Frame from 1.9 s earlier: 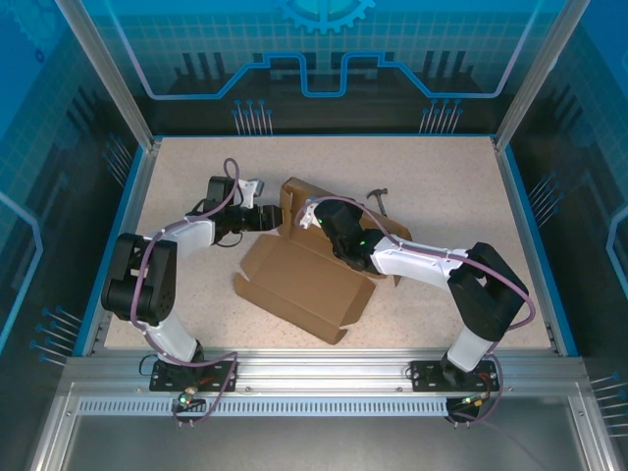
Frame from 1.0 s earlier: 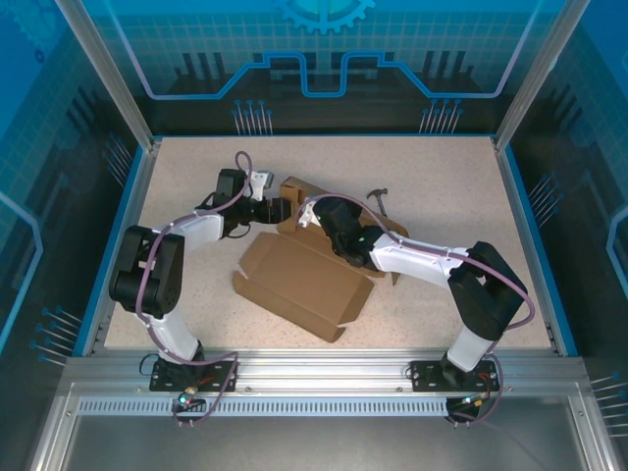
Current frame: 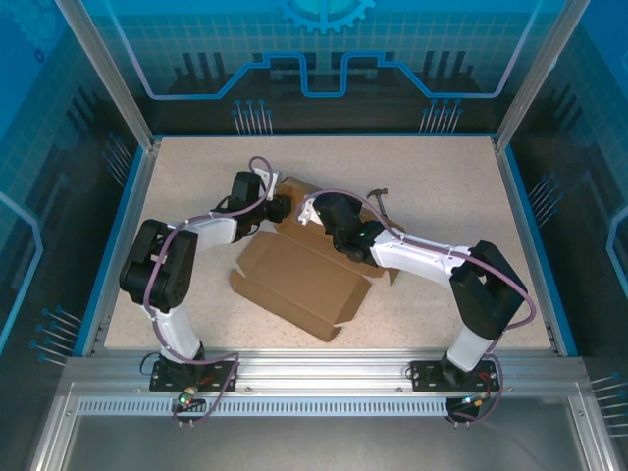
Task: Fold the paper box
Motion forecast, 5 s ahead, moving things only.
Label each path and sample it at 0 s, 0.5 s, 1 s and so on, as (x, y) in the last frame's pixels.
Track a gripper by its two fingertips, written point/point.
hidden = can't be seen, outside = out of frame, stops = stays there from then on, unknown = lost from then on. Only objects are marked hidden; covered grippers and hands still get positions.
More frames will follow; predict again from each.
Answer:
robot's right gripper: (341, 201)/(341, 200) (341, 200)/(341, 199) (341, 199)/(341, 199) (342, 201)/(342, 200) (342, 201)/(342, 200) (342, 201)/(342, 201) (342, 201)/(342, 200) (333, 208)/(337, 197) (313, 187)/(324, 173) (299, 173)/(310, 166) (293, 180)/(303, 174)

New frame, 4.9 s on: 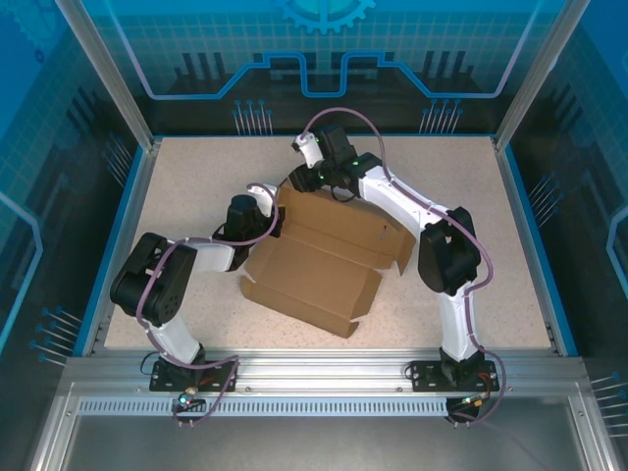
brown cardboard box: (324, 256) (325, 256) (326, 255) (326, 257) (326, 260) (325, 266) (323, 268) (321, 269) (320, 269) (319, 270) (323, 264)
robot's left gripper: (281, 206)/(283, 207) (280, 207)/(283, 208) (279, 207)/(283, 208) (278, 206)/(286, 208) (273, 215)/(285, 218) (273, 220)/(281, 222) (278, 218)/(280, 218) (276, 214)/(285, 215) (273, 218)/(284, 220) (277, 219)/(280, 220) (277, 219)/(278, 220)
robot's right gripper: (293, 180)/(303, 174) (292, 181)/(302, 176) (292, 183)/(301, 177) (288, 186)/(297, 180) (286, 193)/(295, 187) (286, 196)/(295, 190) (284, 196)/(293, 189) (287, 202)/(295, 195) (286, 204)/(294, 198) (286, 204)/(294, 197) (287, 197)/(297, 189)

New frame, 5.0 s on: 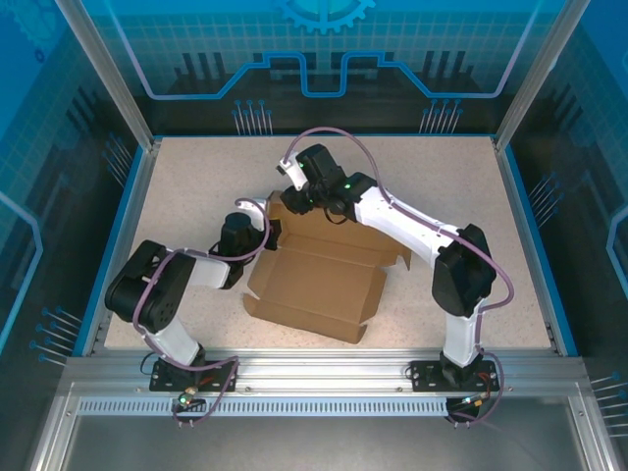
robot's right gripper: (287, 197)/(297, 189) (326, 201)/(343, 188) (362, 217)/(382, 206) (355, 222)/(371, 214) (352, 228)/(369, 221) (368, 256)/(386, 252) (369, 247)/(390, 246) (365, 243)/(387, 242) (358, 239)/(378, 238) (347, 248)/(366, 246) (353, 241)/(373, 238)

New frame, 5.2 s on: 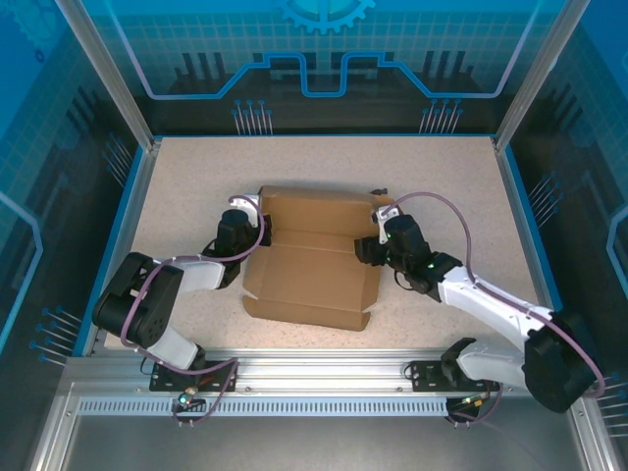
robot's right gripper: (360, 241)/(380, 236) (383, 225)/(405, 217) (424, 220)/(443, 221) (394, 237)/(410, 238) (379, 238)/(394, 236) (372, 225)/(383, 219) (363, 220)/(374, 213) (371, 208)/(378, 206) (377, 207)/(381, 206) (380, 209)/(388, 208) (366, 211)/(389, 207)

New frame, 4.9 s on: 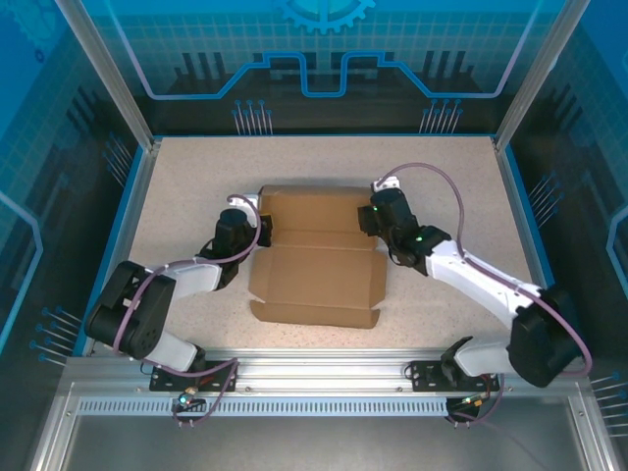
brown cardboard box: (319, 255) (306, 251) (293, 247) (282, 262) (280, 272) (279, 265) (277, 257) (275, 244) (285, 223) (285, 220) (283, 217)
robot's left gripper: (266, 216)/(267, 216) (259, 205)/(261, 205) (242, 202)/(243, 202) (244, 210)/(245, 210) (250, 221)/(251, 221) (252, 225)/(253, 226) (253, 221)/(259, 223) (250, 198)/(264, 201) (209, 156)/(232, 155) (204, 218)/(225, 209) (230, 204)/(245, 194)
robot's right gripper: (367, 209)/(389, 206) (368, 200)/(394, 192) (356, 178)/(380, 171) (334, 179)/(355, 167) (322, 201)/(335, 191) (318, 214)/(323, 210) (323, 216)/(325, 214) (331, 220)/(332, 219) (345, 218)/(346, 218) (348, 223)/(350, 222) (340, 227)/(344, 226)

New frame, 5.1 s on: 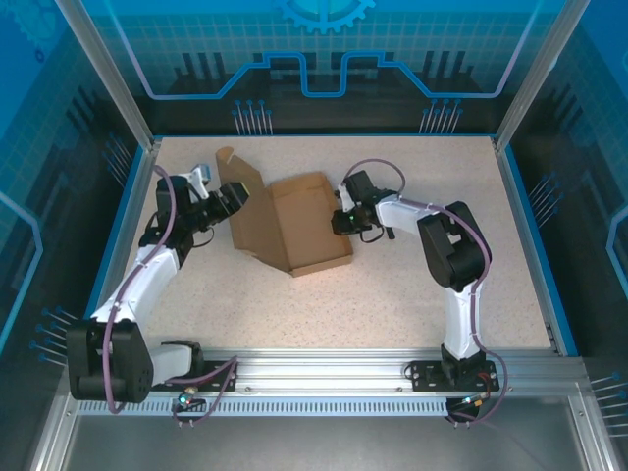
small black-handled hammer: (383, 212) (383, 212) (383, 212) (383, 212) (383, 212) (383, 212) (383, 210) (332, 209) (312, 220) (306, 229) (306, 229)
robot's left gripper: (233, 199)/(246, 190) (235, 188)/(251, 181) (236, 185)/(251, 179) stops
robot's right gripper: (335, 228)/(340, 228) (324, 224)/(337, 222) (362, 204)/(379, 202) (377, 210)/(389, 207) (377, 209)/(385, 207) (378, 210)/(383, 209) (381, 210)/(383, 210) (324, 199)/(327, 198) (301, 219)/(304, 218) (302, 226)/(314, 221) (332, 224)/(346, 221)

